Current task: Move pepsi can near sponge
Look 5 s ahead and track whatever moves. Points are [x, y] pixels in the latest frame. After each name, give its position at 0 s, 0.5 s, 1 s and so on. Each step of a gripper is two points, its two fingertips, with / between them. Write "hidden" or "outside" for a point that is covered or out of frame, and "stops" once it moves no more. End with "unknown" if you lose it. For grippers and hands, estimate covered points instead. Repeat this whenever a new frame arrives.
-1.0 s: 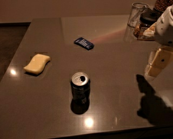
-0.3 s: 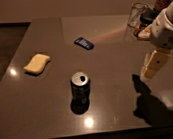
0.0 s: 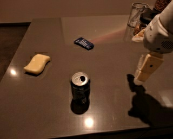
dark blue Pepsi can: [81, 88] [81, 88] [81, 88] [81, 88] [81, 88] [80, 88] [77, 81] [70, 73] [56, 69] [49, 68] [47, 66]
robot gripper: [132, 39]/[137, 83] [117, 46]/[123, 89] [103, 52]/[109, 94] [90, 59]/[98, 99] [80, 65]/[89, 101] [72, 73]/[80, 100] [68, 70]/[74, 89] [61, 62]/[66, 79] [48, 57]/[52, 74] [41, 57]/[45, 73] [40, 55]/[43, 71]

